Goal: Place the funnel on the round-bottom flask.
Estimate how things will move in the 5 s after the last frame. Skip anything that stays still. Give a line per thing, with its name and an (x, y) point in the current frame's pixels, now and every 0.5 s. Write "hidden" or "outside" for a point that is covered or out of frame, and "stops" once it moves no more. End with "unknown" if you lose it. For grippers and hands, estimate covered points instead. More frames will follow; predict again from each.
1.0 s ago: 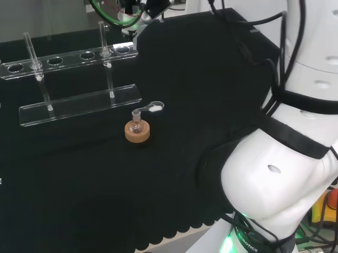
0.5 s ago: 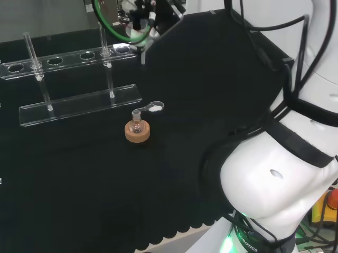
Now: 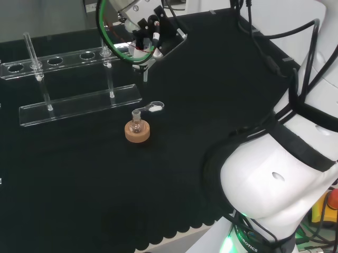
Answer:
translucent plastic funnel: (146, 62) (142, 71) (134, 83) (133, 87) (133, 90) (133, 91) (134, 93) (135, 95) (136, 96) stops
robot's hand: (140, 56) (135, 66) (126, 77) (126, 81) (124, 86) (123, 87) (125, 88) (126, 90) (128, 91) stops

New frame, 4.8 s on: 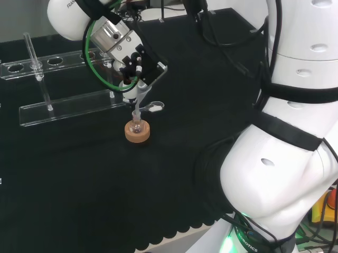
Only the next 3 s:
translucent plastic funnel: (138, 97) (138, 98) (137, 101) (137, 103) (137, 103) (137, 106) (137, 106)
robot's hand: (129, 93) (129, 94) (127, 96) (128, 98) (129, 99) (124, 95) (122, 89)

